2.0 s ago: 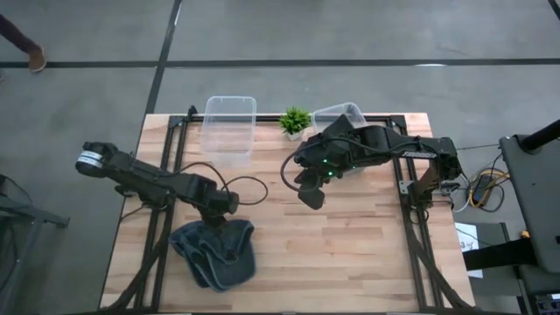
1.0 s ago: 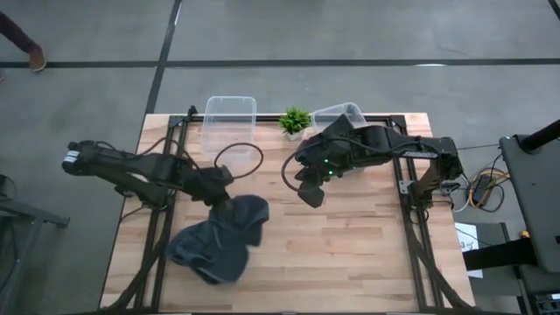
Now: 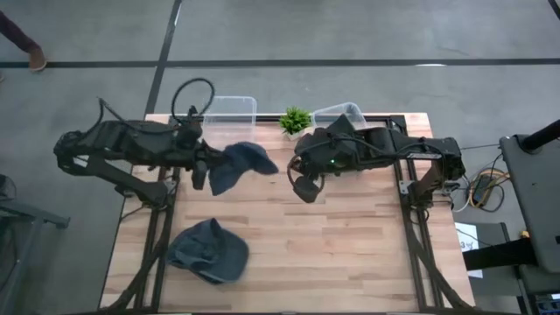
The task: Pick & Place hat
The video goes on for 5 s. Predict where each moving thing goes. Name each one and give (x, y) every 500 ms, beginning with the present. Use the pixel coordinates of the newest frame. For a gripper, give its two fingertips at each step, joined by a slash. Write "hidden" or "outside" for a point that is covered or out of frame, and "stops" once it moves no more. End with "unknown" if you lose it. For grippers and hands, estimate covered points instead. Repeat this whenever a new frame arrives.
dark blue baseball cap: (240, 164) (235, 156) (234, 156) (234, 156) (238, 150) (245, 143) (260, 125) (277, 85) (274, 78) (265, 81) (252, 80)
robot's left gripper: (231, 156)/(231, 156) (223, 146)/(223, 146) (221, 146)/(221, 146) (221, 146)/(221, 146) (222, 146)/(222, 146) (223, 139)/(224, 141) (216, 108)/(219, 116) (223, 113)/(228, 121) (241, 118)/(248, 128) (239, 111)/(247, 120) (238, 110)/(238, 110)
robot's right gripper: (290, 168)/(290, 168) (280, 175)/(281, 171) (269, 167)/(276, 151) (261, 163)/(267, 148) (263, 155)/(263, 155) (276, 144)/(276, 144) (285, 144)/(285, 144) (300, 101)/(300, 101) (294, 97)/(294, 97) (286, 104)/(286, 104) (283, 108)/(283, 108)

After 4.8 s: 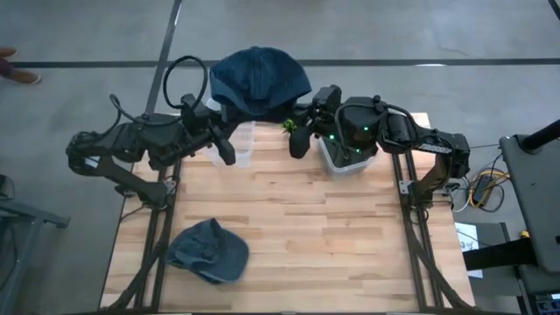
dark blue baseball cap: (259, 83) (241, 76) (186, 76) (91, 127) (68, 124) (111, 94) (153, 81) (195, 67) (207, 86) (221, 100) (226, 112)
robot's left gripper: (239, 110)/(242, 114) (226, 102)/(226, 102) (201, 104)/(200, 104) (127, 154)/(126, 155) (136, 168)/(135, 168) (179, 106)/(179, 106) (186, 87)/(187, 87) (191, 97)/(191, 97) (196, 108)/(196, 108) (210, 111)/(210, 111) (209, 118)/(209, 118)
robot's right gripper: (283, 107)/(283, 107) (281, 117)/(284, 113) (292, 141)/(302, 128) (292, 147)/(302, 133) (291, 147)/(302, 133) (292, 147)/(302, 134) (291, 148)/(301, 135) (291, 152)/(301, 139) stops

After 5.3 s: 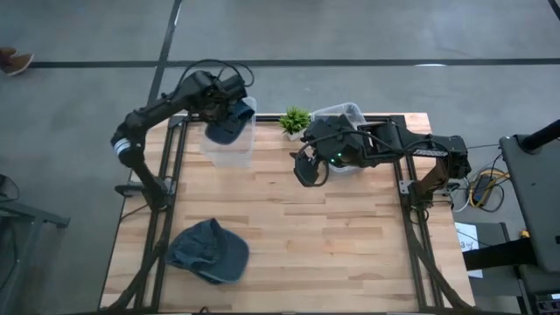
dark blue baseball cap: (229, 119) (233, 127) (236, 132) (241, 135) stops
clear plastic bin: (228, 131) (233, 132) (237, 133) (242, 134) stops
robot's left gripper: (212, 121)/(213, 121) (219, 130)/(219, 130) (223, 136)/(224, 136) (226, 142)/(227, 143) (227, 141)/(233, 144) (228, 127)/(236, 131) (225, 117)/(233, 120) (216, 123)/(223, 125) (231, 150)/(237, 155) (245, 184)/(248, 191) (250, 202)/(251, 211)
robot's right gripper: (291, 154)/(300, 141) (291, 154)/(300, 141) (291, 155)/(300, 142) (291, 158)/(301, 145) (291, 158)/(300, 145) (291, 158)/(300, 144) (291, 158)/(300, 145) (292, 158)/(301, 145) (292, 159)/(300, 146) (293, 171)/(300, 157) (296, 182)/(302, 168)

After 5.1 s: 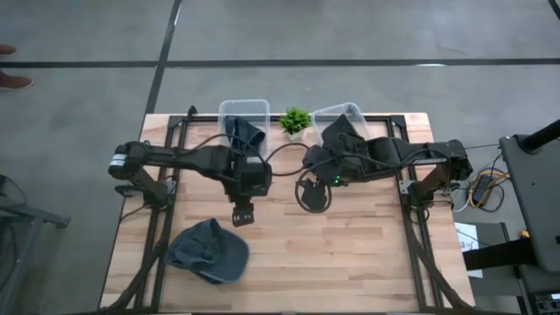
dark blue baseball cap: (208, 252) (208, 252) (208, 252) (209, 252) (214, 253) (218, 253) (221, 250) (225, 242) (234, 232) (244, 227) (243, 230)
robot's left gripper: (249, 205)/(250, 214) (234, 218)/(233, 227) (230, 226)/(229, 234) (232, 231)/(230, 239) (231, 236)/(231, 238) (236, 235)/(236, 235) (234, 231)/(234, 231) (237, 216)/(237, 217) (240, 201)/(240, 201) (245, 201)/(245, 201) (245, 204)/(245, 204)
robot's right gripper: (297, 183)/(303, 169) (297, 184)/(303, 170) (297, 184)/(304, 170) (297, 184)/(304, 171) (297, 184)/(304, 171) (297, 184)/(304, 171) (297, 184)/(304, 171) (297, 184)/(303, 171) (289, 190)/(295, 177) (277, 199)/(279, 186) (261, 214)/(264, 201)

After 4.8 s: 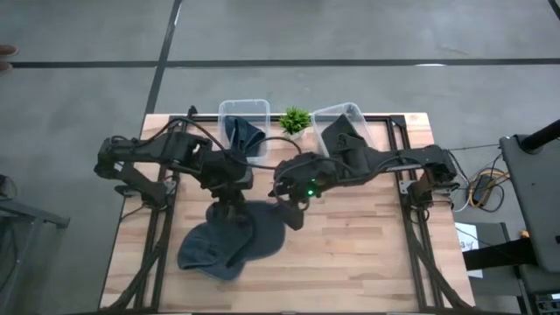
dark blue baseball cap: (242, 230) (243, 230) (235, 229) (236, 229) (236, 229) (234, 233) (240, 227) (242, 202) (248, 141) (244, 95) (230, 64)
robot's left gripper: (245, 204)/(245, 204) (245, 204)/(245, 204) (239, 204)/(239, 204) (239, 203)/(239, 204) (239, 203)/(239, 204) (239, 204)/(239, 204) (241, 184)/(242, 192) (229, 148)/(232, 156) (205, 122)/(208, 129) (198, 114)/(201, 121) (202, 107)/(204, 111)
robot's right gripper: (267, 209)/(270, 196) (253, 219)/(255, 206) (254, 217)/(255, 206) (266, 207)/(267, 195) (258, 208)/(261, 197) (257, 210)/(257, 210) (262, 209)/(262, 209) (265, 185)/(265, 185) (279, 137)/(279, 137) (301, 88)/(301, 88) (282, 80)/(282, 80)

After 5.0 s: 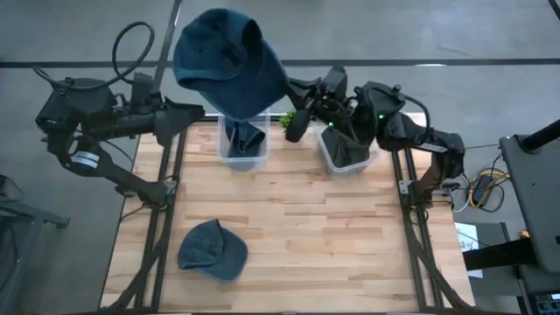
dark blue baseball cap: (230, 64) (230, 61) (228, 59) (225, 61) (221, 64) (211, 63) (206, 70) (219, 81) (237, 88) (241, 98) (238, 121)
robot's left gripper: (202, 107)/(204, 111) (209, 101)/(212, 104) (219, 99)/(223, 103) (214, 93)/(219, 97) (219, 97)/(219, 98) (209, 93)/(209, 93) (198, 93)/(198, 93) (210, 109)/(210, 109) (225, 111)/(225, 111) (227, 109)/(227, 109) (220, 131)/(220, 131)
robot's right gripper: (282, 80)/(282, 80) (279, 76)/(280, 76) (278, 78)/(278, 78) (276, 81)/(276, 81) (273, 83)/(273, 83) (275, 92)/(280, 85) (279, 108)/(290, 92) (280, 128)/(289, 112) (282, 144)/(290, 127) stops

